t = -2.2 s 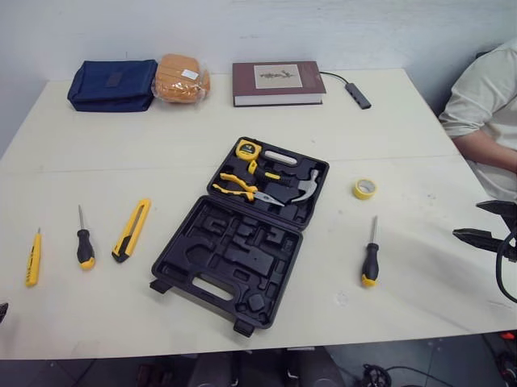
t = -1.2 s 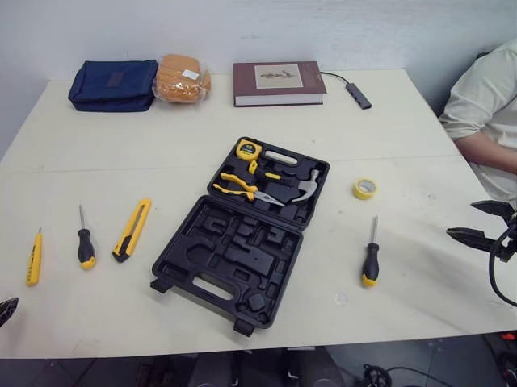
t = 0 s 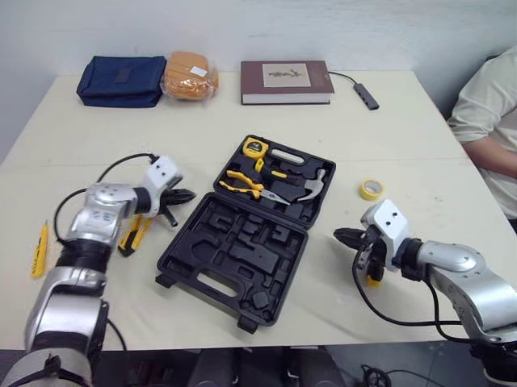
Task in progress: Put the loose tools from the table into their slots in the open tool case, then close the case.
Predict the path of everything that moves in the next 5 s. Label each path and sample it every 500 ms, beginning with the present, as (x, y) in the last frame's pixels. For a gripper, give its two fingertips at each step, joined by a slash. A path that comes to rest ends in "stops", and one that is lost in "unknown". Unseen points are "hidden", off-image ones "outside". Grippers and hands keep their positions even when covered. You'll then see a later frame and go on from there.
black plastic tool case: (248, 230) (256, 229) (259, 230) (260, 240) (266, 248) (272, 254) stops
black and yellow flathead screwdriver: hidden hidden hidden (94, 232) (94, 233) (95, 233) (96, 235) (96, 236) (90, 241) stops
yellow voltage tester pen: (40, 250) (50, 242) (50, 242) (44, 247) (44, 248) (46, 248) (46, 250) (46, 252) (40, 257) hidden hidden
left gripper: (194, 193)/(195, 196) (212, 183)/(214, 186) (219, 185)/(221, 188) (218, 204)/(218, 208) (216, 219)/(216, 223) (196, 235)/(199, 239) (98, 263)/(114, 268) (0, 291)/(29, 296) (15, 276)/(54, 275) (40, 262)/(81, 257) (71, 248)/(107, 243)
right gripper: (335, 231)/(334, 235) (320, 234)/(318, 237) (318, 231)/(317, 235) (322, 231)/(321, 235) (324, 232)/(323, 236) (338, 231)/(336, 237) (407, 222)/(393, 238) (475, 213)/(451, 239) (428, 197)/(409, 226) (356, 189)/(348, 226) (268, 187)/(274, 235)

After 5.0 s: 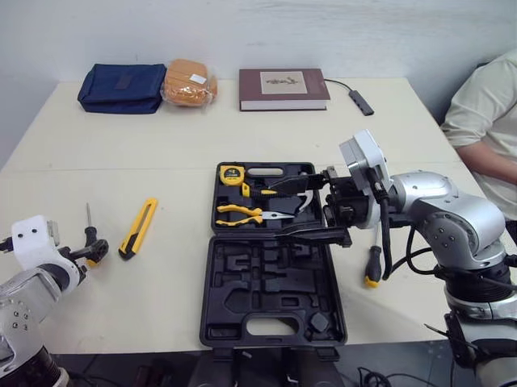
black and yellow flathead screwdriver: (91, 238) (96, 236) (96, 231) (202, 212) (250, 236) (259, 241) (262, 244) (259, 241) (259, 241) stops
left gripper: (71, 248)/(107, 243) (86, 247)/(108, 244) (87, 239)/(106, 237) (192, 213)/(201, 225) (231, 231)/(232, 244) (242, 233)/(242, 246) (246, 237)/(247, 250) (249, 233)/(250, 255) (257, 232)/(258, 240) (258, 234)/(258, 238) (258, 237)/(258, 241)
right gripper: (268, 187)/(274, 235) (261, 184)/(270, 232) (266, 182)/(272, 232) (312, 205)/(310, 249) (335, 239)/(328, 281) (338, 247)/(330, 286) (338, 241)/(328, 280) (335, 240)/(325, 280) (331, 234)/(321, 274) (326, 234)/(317, 275) (326, 235)/(316, 276)

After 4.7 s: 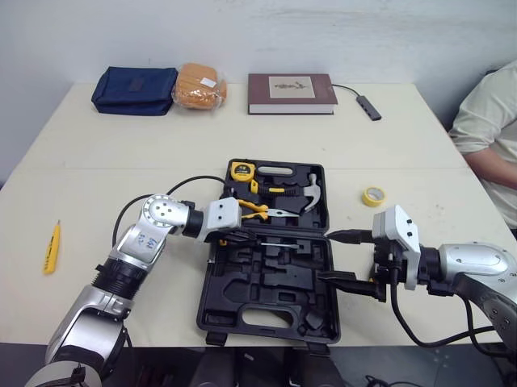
yellow voltage tester pen: (53, 248) (55, 248) (58, 257) (55, 250) (54, 247) (56, 245) (55, 245) (54, 246) stops
left gripper: (257, 235)/(257, 239) (259, 238)/(259, 242) (258, 245)/(257, 249) (262, 242)/(262, 246) (265, 242)/(264, 246) (267, 242)/(266, 247) (267, 235)/(267, 239) (267, 235)/(266, 239) (265, 236)/(265, 240) (251, 237)/(253, 242) (188, 237)/(199, 248)
right gripper: (325, 235)/(316, 276) (326, 235)/(317, 276) (326, 235)/(316, 275) (327, 236)/(316, 276) (327, 237)/(316, 276) (327, 238)/(316, 278) (327, 238)/(316, 278) (326, 239)/(317, 279) (327, 240)/(317, 279) (334, 240)/(323, 278) (371, 241)/(354, 275)

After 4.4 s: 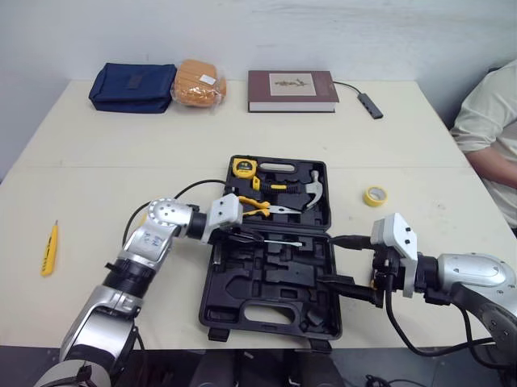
black and yellow Phillips screwdriver: (380, 260) (382, 261) (384, 263) (385, 264) (378, 259) (377, 257) (345, 247) (304, 235) (286, 255) (283, 255) (281, 254)
left gripper: (264, 237)/(263, 241) (201, 237)/(210, 247) (138, 238)/(157, 253) (74, 238)/(103, 259) (224, 223)/(223, 272) (282, 221)/(267, 274) (255, 228)/(247, 277) (212, 237)/(216, 281) (213, 237)/(219, 281) (221, 235)/(226, 280) (225, 235)/(229, 279)
right gripper: (327, 240)/(317, 279) (364, 241)/(348, 275) (400, 241)/(380, 272) (437, 242)/(411, 268) (395, 260)/(373, 268) (385, 265)/(365, 268) (358, 252)/(345, 262) (325, 235)/(320, 254) (301, 250)/(297, 269) (294, 248)/(292, 269) (290, 247)/(288, 269)

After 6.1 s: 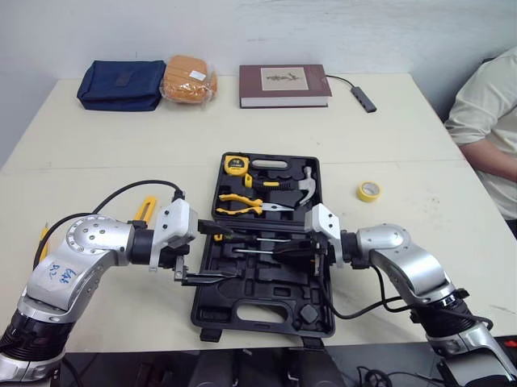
yellow voltage tester pen: (41, 253) (40, 254) (40, 255) (46, 251) (43, 254) (39, 257) (37, 258) (40, 254) (56, 226) (151, 223) (229, 250)
left gripper: (234, 232)/(238, 276) (222, 227)/(230, 268) (209, 221)/(223, 260) (47, 268)/(85, 280) (2, 276)/(30, 280) (10, 265)/(44, 262) (17, 263)/(58, 254) (26, 266)/(52, 259) (47, 233)/(62, 234) (139, 223)/(149, 233) (214, 244)/(217, 257)
right gripper: (274, 252)/(273, 256) (280, 239)/(279, 245) (286, 227)/(286, 233) (410, 200)/(390, 223) (446, 189)/(419, 214) (366, 189)/(355, 229) (298, 190)/(302, 242) (286, 189)/(294, 244) (290, 193)/(298, 247) (302, 215)/(307, 267) (310, 237)/(314, 287)

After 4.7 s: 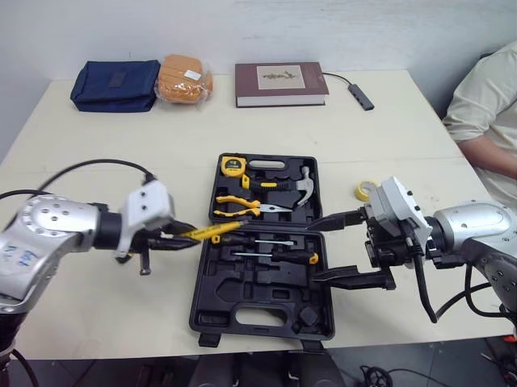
black and yellow flathead screwdriver: (249, 240) (257, 239) (258, 239) (259, 239) (259, 239) (259, 239) (258, 239) stops
yellow voltage tester pen: (208, 232) (242, 261) (245, 262) stops
left gripper: (195, 228)/(200, 242) (226, 254)/(228, 268) (233, 254)/(233, 269) (241, 254)/(240, 267) (250, 255)/(249, 260) (251, 255)/(250, 259) (251, 256)/(249, 261) (222, 248)/(227, 263) (138, 247)/(159, 271) (29, 283)/(70, 289) (74, 253)/(114, 262)
right gripper: (306, 227)/(311, 279) (313, 244)/(316, 292) (315, 244)/(315, 291) (315, 243)/(314, 290) (313, 241)/(310, 288) (311, 241)/(309, 288) (311, 241)/(309, 286) (328, 233)/(323, 275) (385, 219)/(373, 253) (464, 215)/(440, 239) (397, 200)/(380, 233)

